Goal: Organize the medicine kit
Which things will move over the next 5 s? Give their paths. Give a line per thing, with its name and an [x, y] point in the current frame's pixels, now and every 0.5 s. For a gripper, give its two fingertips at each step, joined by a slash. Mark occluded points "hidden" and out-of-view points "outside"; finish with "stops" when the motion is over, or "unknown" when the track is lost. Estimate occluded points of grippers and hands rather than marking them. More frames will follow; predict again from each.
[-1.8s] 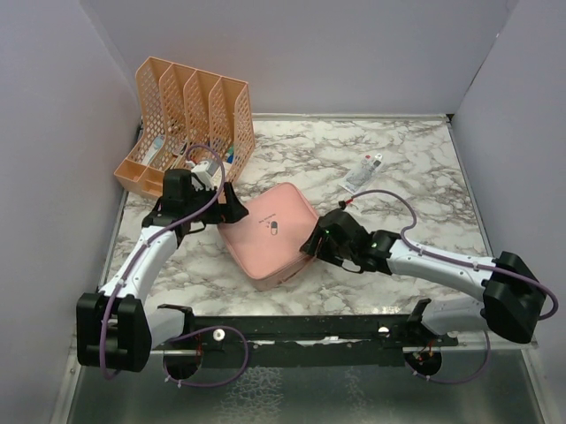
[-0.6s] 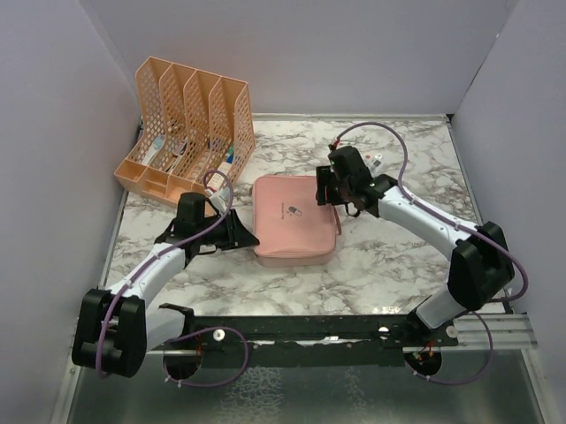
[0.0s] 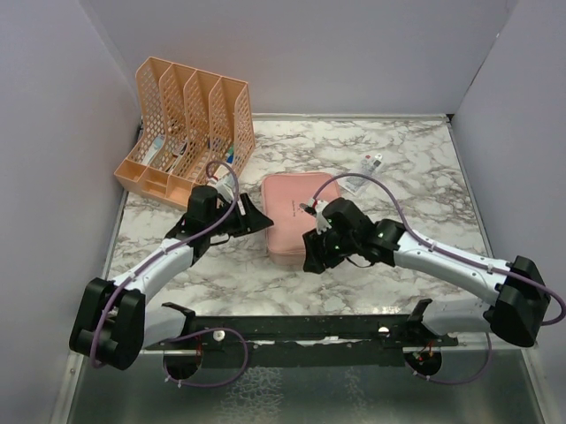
pink zippered medicine case: [301, 217] [305, 213] [303, 198] [305, 191] [306, 190] [306, 190] [306, 189] [307, 191] [308, 198] [307, 205] [308, 207]
robot's left gripper: [261, 224]/[272, 221] [251, 193]/[274, 194] [235, 192]/[261, 193] [219, 193]/[248, 194] [217, 197]/[245, 196] [219, 198]/[247, 198] [220, 199]/[248, 199] [220, 199]/[248, 199] [244, 204]/[267, 203] [267, 218]/[286, 214] [271, 215]/[274, 214]
robot's right gripper: [305, 268]/[315, 261] [320, 252]/[334, 249] [338, 217]/[361, 214] [309, 240]/[326, 236] [286, 244]/[297, 245] [291, 234]/[299, 236] [294, 232]/[299, 233] [297, 231]/[298, 231] [299, 250]/[301, 250] [296, 259]/[297, 258] [302, 261]/[303, 261]

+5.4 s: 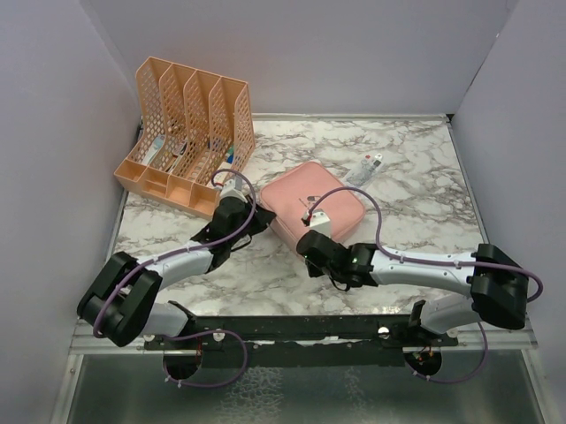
pink zippered medicine case: [312, 208] [320, 210] [322, 212] [325, 213] [330, 216] [329, 216] [331, 218] [329, 218] [325, 218] [315, 216] [310, 215]
robot's left gripper: [273, 213]/[273, 213] [274, 211]/[276, 210] [272, 217]/[284, 212] [282, 211]/[283, 211] [283, 209]/[287, 208] [288, 219]/[296, 215] [292, 214]/[293, 214] [291, 214]/[291, 214] [283, 211]/[287, 210] [249, 213]/[264, 209] [258, 236]/[271, 231]
robot's right gripper: [307, 263]/[308, 262] [315, 267]/[316, 266] [311, 268]/[312, 268] [309, 268]/[310, 268] [313, 271]/[314, 271] [311, 271]/[312, 271] [311, 271]/[312, 270] [320, 273]/[321, 273] [322, 270]/[323, 270] [282, 258]/[283, 257] [278, 260]/[279, 259]

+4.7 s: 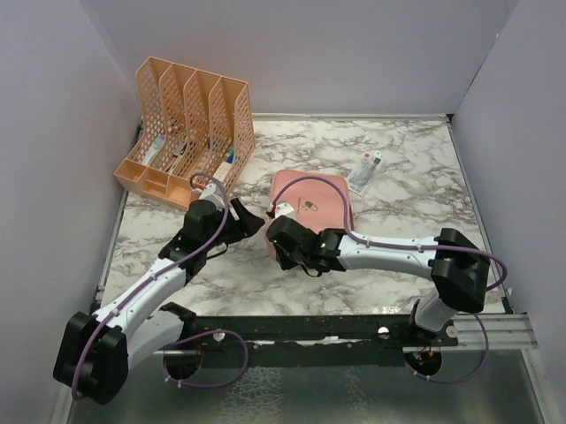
robot's left gripper: [249, 225]/[263, 220] [263, 235]/[275, 231] [270, 236]/[271, 235] [271, 236]/[272, 236] [266, 232]/[267, 232] [267, 233]/[268, 233] [268, 232]/[269, 231] [268, 230]/[269, 230] [267, 228]/[268, 227] [266, 230]/[267, 230] [262, 228]/[263, 227]
robot's right gripper: [277, 258]/[278, 257] [277, 260]/[278, 259] [281, 261]/[282, 260] [291, 259]/[292, 259] [310, 269]/[311, 269] [273, 267]/[285, 262] [271, 251]/[281, 250] [278, 246]/[282, 246] [280, 246]/[282, 246] [307, 253]/[308, 253] [332, 257]/[333, 257]

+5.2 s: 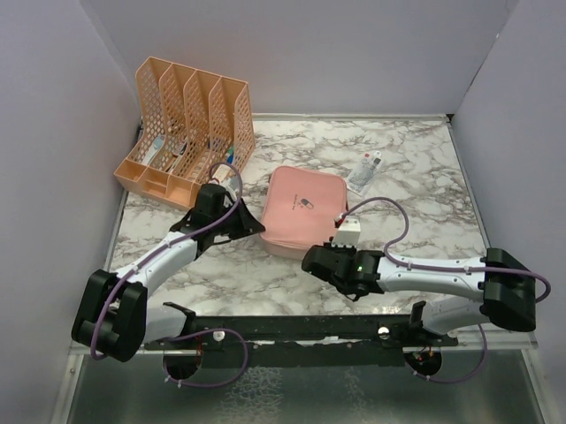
pink zippered medicine case: [303, 212] [294, 216] [281, 211] [278, 209] [278, 211] [279, 213] [280, 213] [288, 215] stops
robot's left gripper: [261, 227]/[262, 227] [236, 216]/[253, 211] [237, 236]/[253, 230] [246, 234]/[251, 231] [247, 234]/[249, 233] [246, 234]/[248, 233] [246, 234]/[248, 233] [251, 223]/[254, 222] [239, 235]/[253, 230] [249, 238]/[250, 237] [248, 237]/[248, 237]
robot's right gripper: [332, 258]/[333, 258] [303, 264]/[304, 264] [263, 260]/[264, 260] [263, 263]/[264, 262] [265, 265]/[266, 264] [281, 262]/[282, 262] [293, 253]/[294, 253] [288, 258]/[289, 257] [271, 259]/[272, 258] [271, 258]/[272, 258] [289, 255]/[290, 255]

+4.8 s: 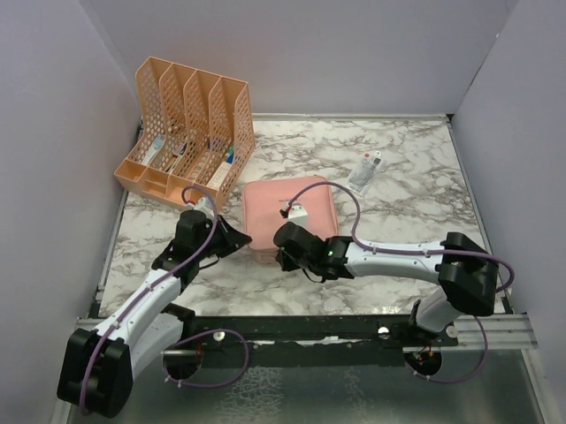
pink zippered medicine case: [289, 218] [288, 219] [288, 218] [285, 216] [278, 212] [270, 209] [269, 208] [271, 208] [275, 209] stops
robot's left gripper: [248, 237]/[248, 237] [247, 237]/[247, 237] [247, 236]/[247, 236] [238, 218]/[247, 215] [223, 216]/[241, 210] [241, 237]/[253, 231] [248, 236]/[254, 232] [251, 235]/[252, 234] [252, 234]/[252, 234] [250, 231]/[255, 228] [248, 236]/[251, 235]
robot's right gripper: [279, 256]/[280, 256] [306, 254]/[307, 254] [330, 248]/[331, 248] [316, 254]/[317, 254] [289, 256]/[290, 256] [265, 259]/[266, 258] [264, 260]/[265, 259] [273, 259]/[274, 258] [294, 253]/[295, 253] [294, 254]/[295, 253] [282, 260]/[283, 259]

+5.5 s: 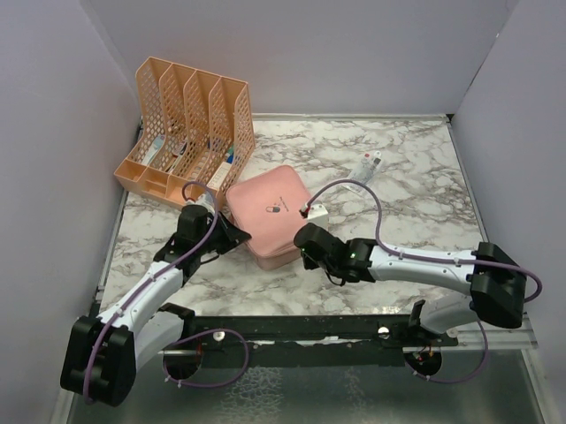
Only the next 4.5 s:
pink zippered medicine case: [273, 216] [272, 216] [272, 215] [272, 214] [272, 214] [277, 214] [290, 216] stops
robot's left gripper: [247, 235]/[248, 235] [247, 237]/[247, 237] [247, 237]/[247, 237] [246, 237]/[247, 237] [247, 236]/[248, 236] [249, 235]/[250, 235] [246, 232]/[258, 227] [256, 248]/[265, 242] [258, 243]/[259, 243] [258, 242]/[258, 242]
robot's right gripper: [304, 251]/[305, 251] [325, 237]/[326, 237] [328, 226]/[329, 226] [327, 221]/[328, 221] [330, 221]/[331, 221] [333, 222]/[334, 222] [339, 241]/[340, 240] [334, 245]/[335, 245] [338, 241]/[339, 241] [341, 232]/[343, 232]

